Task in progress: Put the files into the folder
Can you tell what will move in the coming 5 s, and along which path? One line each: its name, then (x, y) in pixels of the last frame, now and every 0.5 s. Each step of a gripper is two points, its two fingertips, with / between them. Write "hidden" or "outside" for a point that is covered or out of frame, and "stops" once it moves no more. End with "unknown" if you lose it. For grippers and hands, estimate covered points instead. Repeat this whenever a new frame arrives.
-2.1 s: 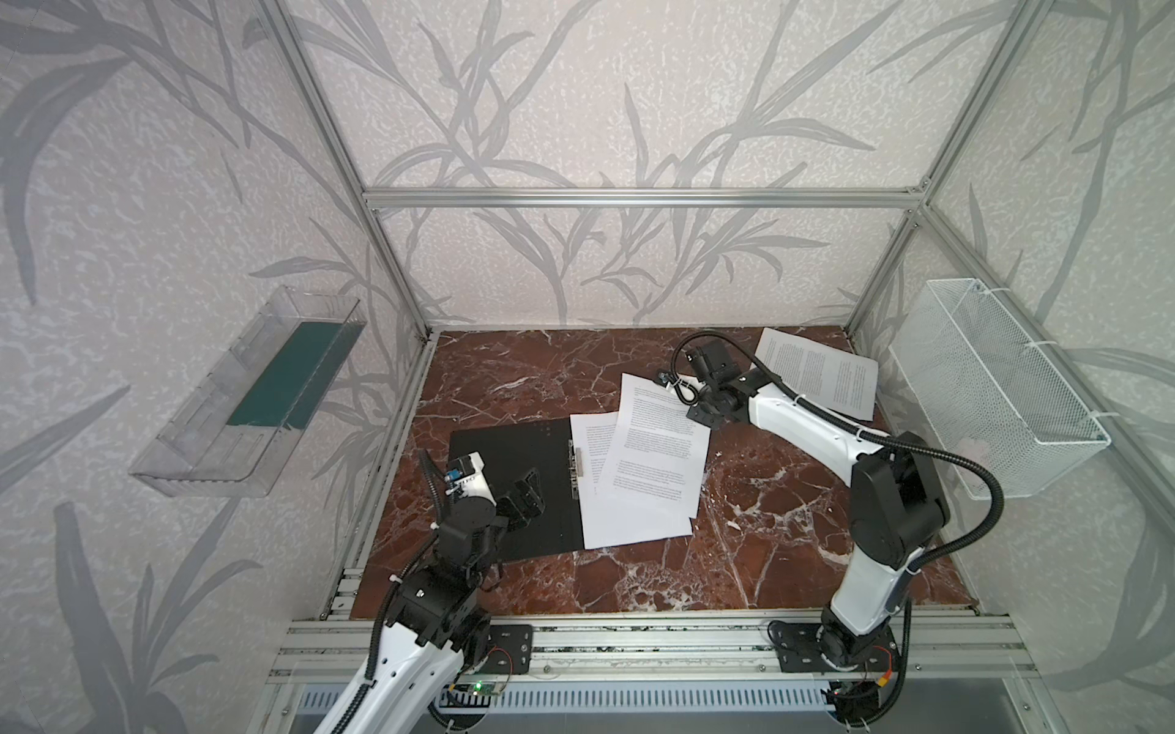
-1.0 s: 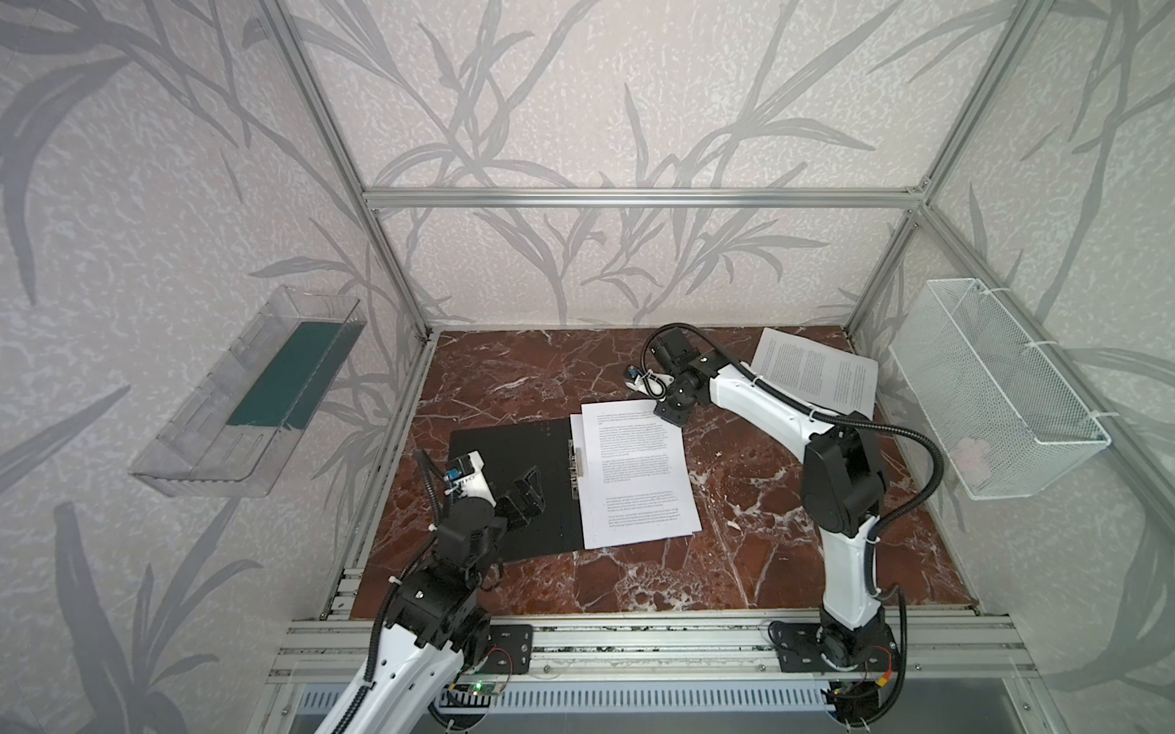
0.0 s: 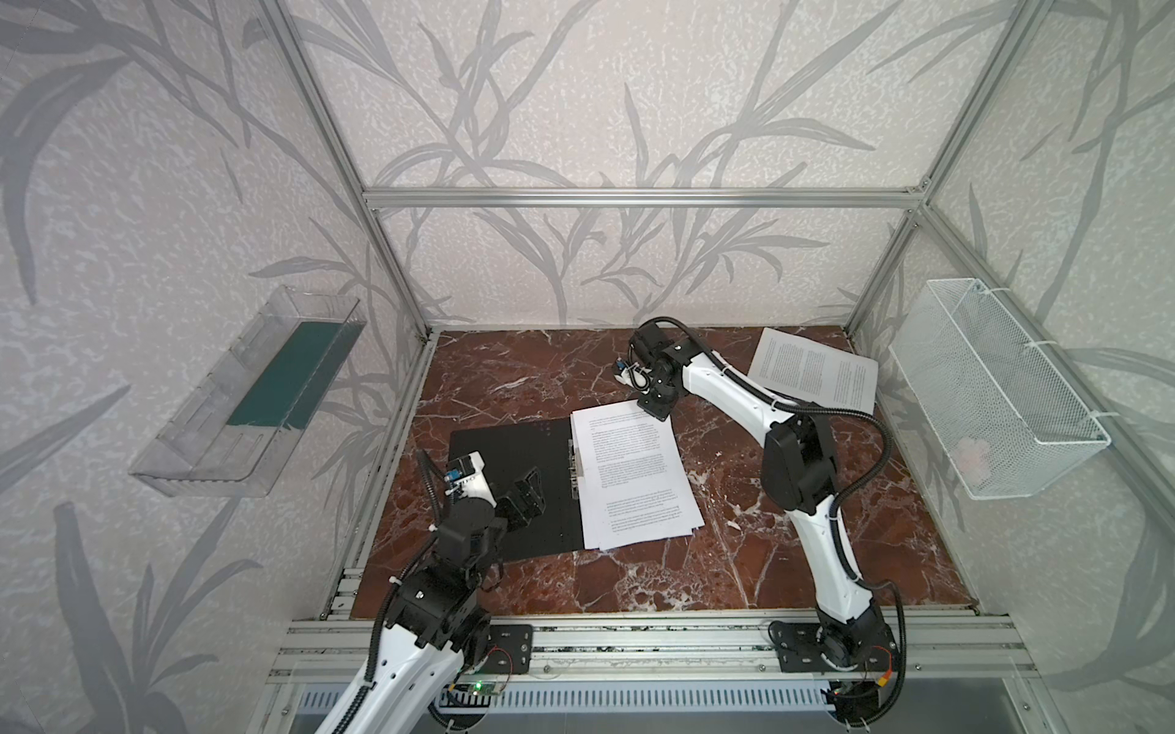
printed paper sheet: (813, 373) (813, 373) (813, 373) (813, 373) (813, 373) (813, 373) (813, 373) (813, 373) (813, 373) (808, 374) (787, 380)
robot's left gripper: (496, 485)/(537, 470) (497, 485)/(538, 470) (497, 484)/(538, 470) (498, 484)/(539, 470) (498, 484)/(539, 470) (499, 484)/(539, 470) (499, 484)/(540, 470) (499, 483)/(540, 469) (501, 482)/(541, 469) (522, 481)/(560, 471) (524, 479)/(561, 469)
robot's right gripper: (655, 406)/(656, 405) (659, 409)/(659, 408) (661, 407)/(662, 406) (657, 408)/(658, 407) (656, 412)/(657, 411) (654, 413)/(655, 411) (651, 410)/(651, 408) (639, 415)/(668, 389) (700, 346)/(744, 341) (753, 360)/(790, 373) (747, 354)/(778, 374)

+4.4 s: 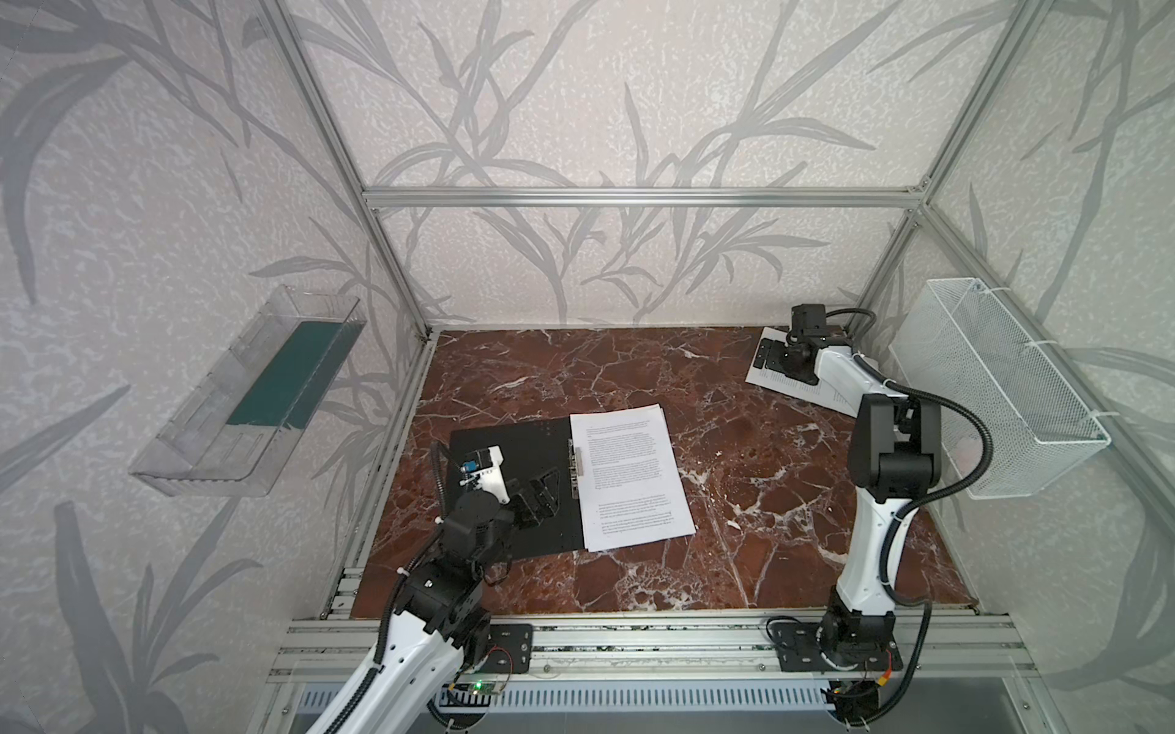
printed paper sheet: (813, 373) (792, 378) (772, 384) (762, 387) (765, 399) (769, 411) (769, 411) (765, 418) stops
robot's left gripper: (518, 482)/(557, 472) (524, 479)/(561, 470) (523, 476)/(560, 468) (528, 478)/(564, 470) (567, 487)/(600, 481) (645, 487)/(681, 487) (703, 479)/(737, 476) (712, 455)/(744, 446) (704, 445)/(737, 435) (713, 445)/(743, 438) (724, 434)/(752, 425)
robot's right gripper: (757, 358)/(796, 370) (748, 353)/(780, 372) (735, 362)/(760, 388) (742, 357)/(772, 379) (776, 389)/(806, 416) (760, 421)/(791, 452) (781, 417)/(815, 444) (760, 429)/(790, 459) (759, 416)/(787, 444) (767, 437)/(797, 464) (763, 429)/(791, 457)

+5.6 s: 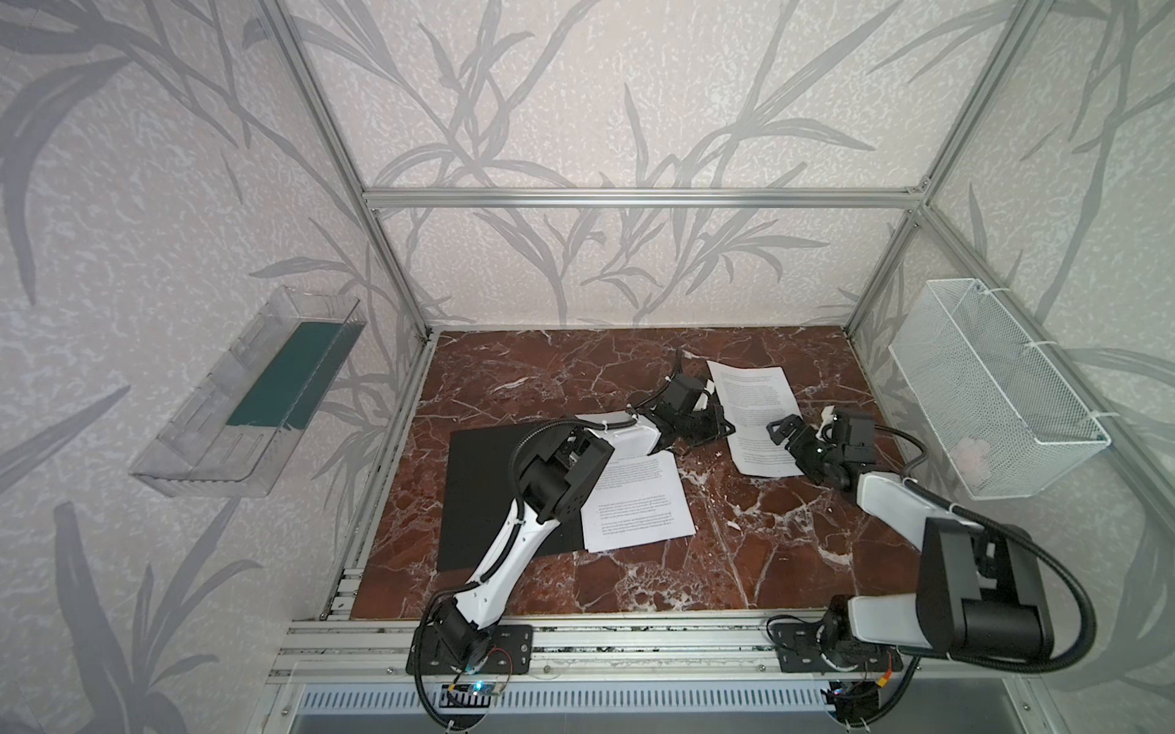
printed paper sheet: (762, 420) (692, 425) (613, 446) (571, 470) (570, 474) (571, 472) (588, 472) (610, 472) (628, 472) stops
robot's left gripper: (736, 428)/(737, 428) (709, 417)/(710, 417) (564, 469)/(565, 468) (540, 502)/(540, 502) (538, 506)/(539, 506) (536, 505)/(541, 503) (524, 500)/(560, 481) (536, 481)/(572, 471) stops
robot's right gripper: (770, 426)/(796, 455) (773, 412)/(802, 434) (680, 430)/(714, 430) (617, 452)/(649, 445) (588, 451)/(615, 445) (591, 457)/(592, 457) (655, 456)/(656, 456) (668, 464)/(669, 465) (658, 465)/(659, 465) stops

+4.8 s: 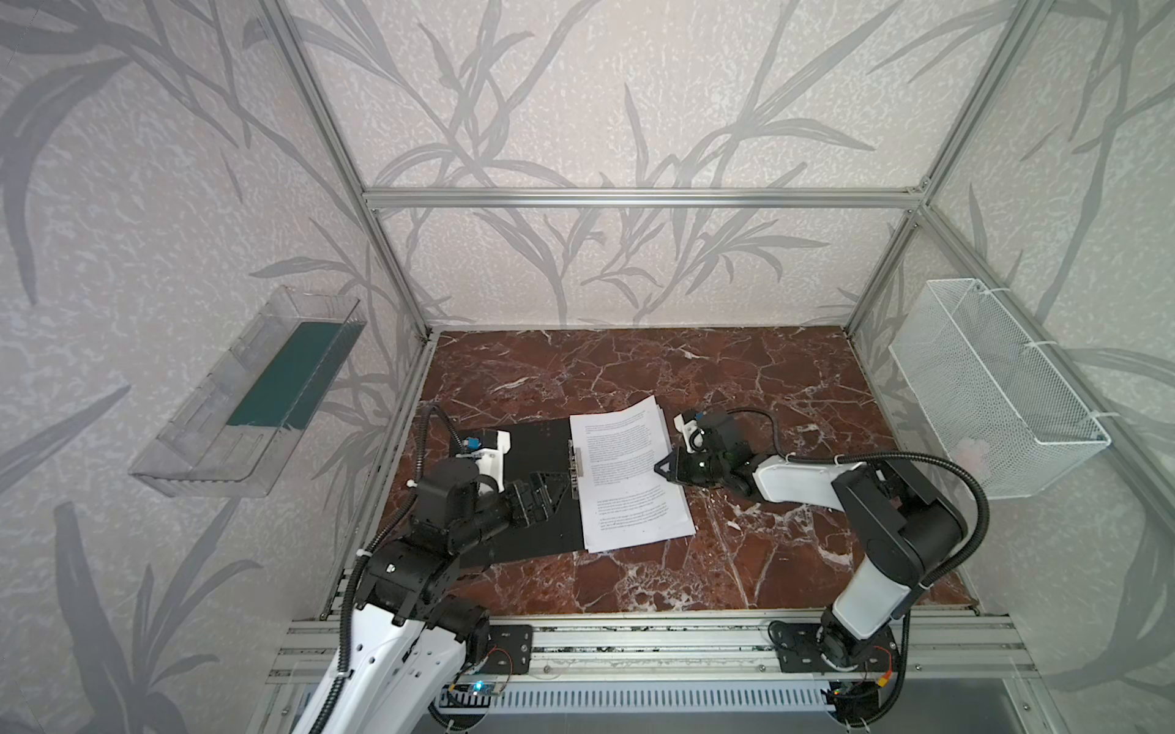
robot's left gripper: (530, 486)/(568, 478) (530, 486)/(568, 478) (529, 486)/(567, 477) (529, 486)/(566, 477) (528, 486)/(565, 476) (528, 485)/(565, 475) (541, 479)/(574, 464) (560, 451)/(592, 435) (561, 442)/(587, 426) (570, 439)/(592, 423) (571, 439)/(591, 424)
robot's right gripper: (655, 468)/(656, 468) (653, 467)/(654, 467) (652, 468)/(653, 468) (654, 469)/(655, 469) (652, 471)/(657, 472) (648, 471)/(657, 473) (652, 455)/(684, 457) (673, 474)/(706, 475) stops

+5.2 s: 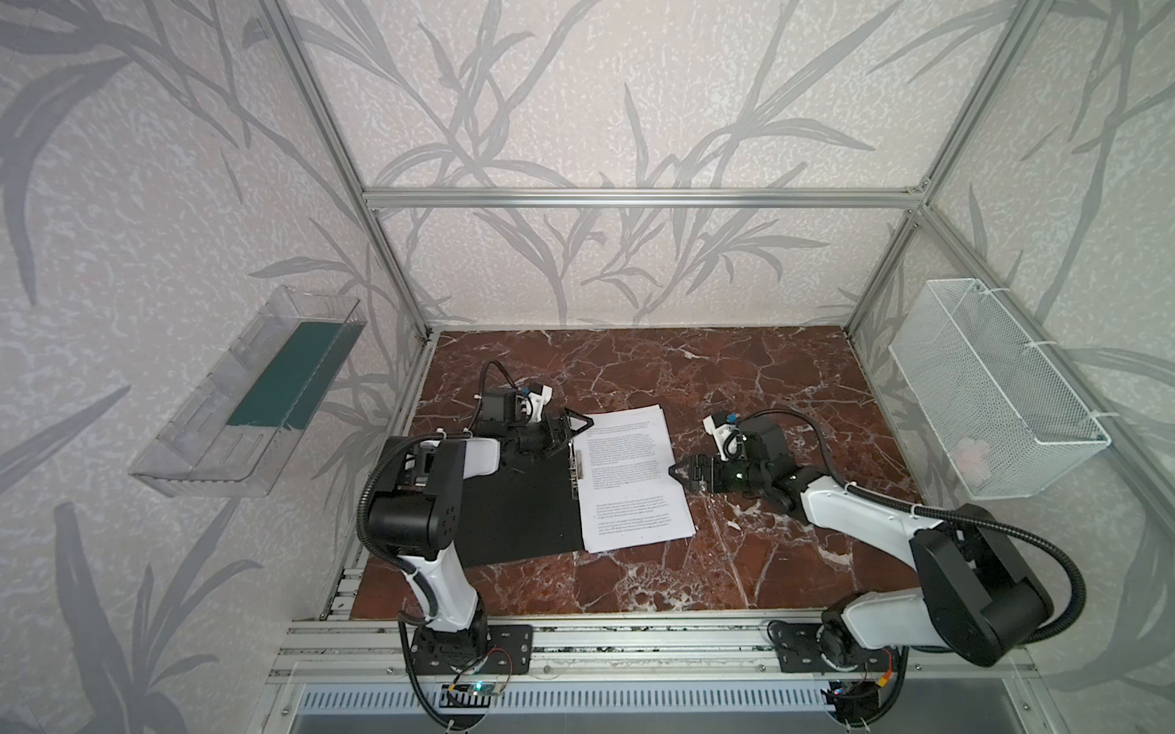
printed paper sheet: (632, 477) (632, 477) (632, 477) (632, 477) (632, 477) (632, 477) (632, 477) (632, 477) (629, 475) (637, 469) (669, 466)
open black folder: (566, 484) (566, 484) (566, 484) (566, 484) (566, 484) (566, 484) (566, 484) (566, 484) (564, 483) (573, 481) (606, 482)
robot's left gripper: (572, 437)/(592, 422) (579, 441)/(595, 427) (585, 453)/(604, 441) (556, 435)/(585, 424) (507, 498)/(543, 477) (505, 514)/(539, 492) (505, 515)/(539, 493) (505, 515)/(539, 492) (505, 515)/(539, 492) (517, 518)/(551, 496) (545, 506)/(577, 488)
robot's right gripper: (671, 471)/(701, 470) (672, 471)/(704, 471) (679, 469)/(713, 470) (687, 463)/(721, 470) (618, 461)/(644, 468) (572, 462)/(586, 472) (565, 459)/(576, 469) (566, 464)/(573, 471) (565, 462)/(568, 465) (579, 464)/(580, 465) (620, 462)/(621, 463)

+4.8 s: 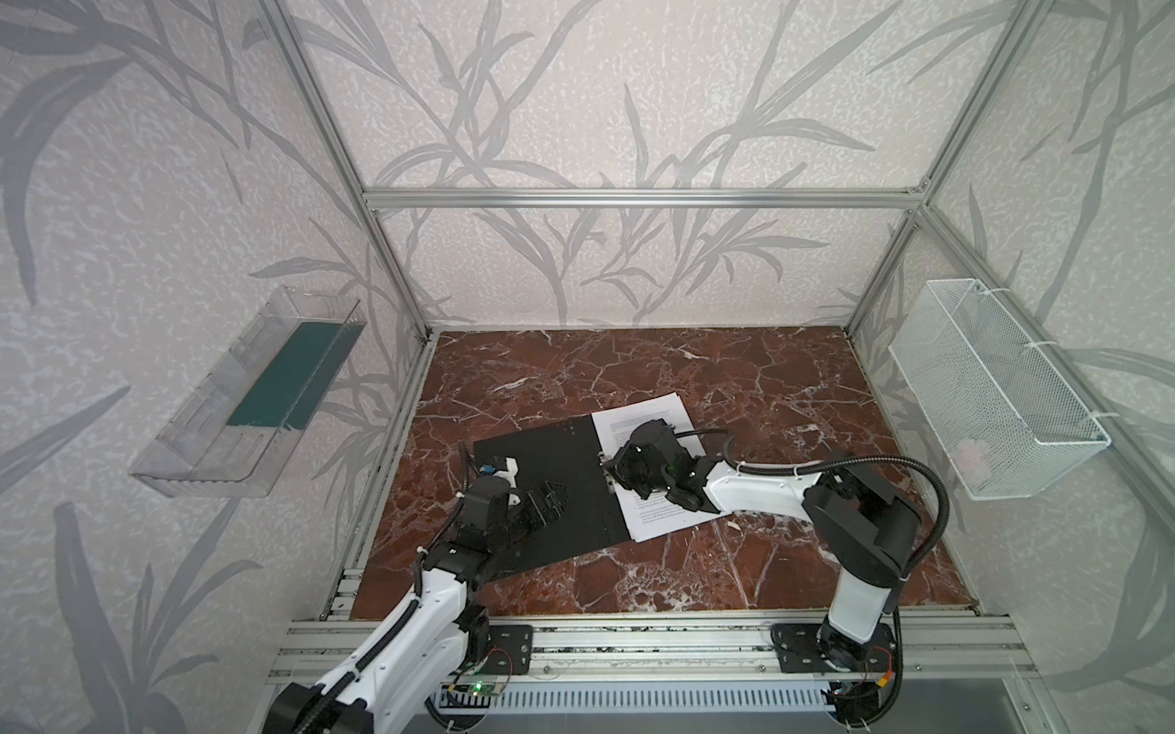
printed paper sheet: (659, 464) (688, 470) (693, 475) (697, 480) stops
open black folder: (597, 481) (626, 484) stops
robot's left gripper: (536, 508)/(568, 489) (558, 506)/(589, 489) (543, 506)/(576, 486) (544, 498)/(577, 477) (540, 496)/(573, 475) (538, 496)/(572, 475) (539, 495)/(573, 474) (539, 493)/(573, 472) (540, 493)/(573, 472) (540, 488)/(576, 469) (508, 507)/(545, 484)
robot's right gripper: (607, 462)/(608, 463) (639, 471)/(640, 472) (657, 495)/(658, 495) (661, 510)/(662, 511) (657, 501)/(657, 502) (653, 504)/(654, 505) (649, 501)/(650, 502) (642, 502)/(647, 504) (637, 500)/(655, 504) (704, 445)/(734, 451) (731, 482)/(760, 494)

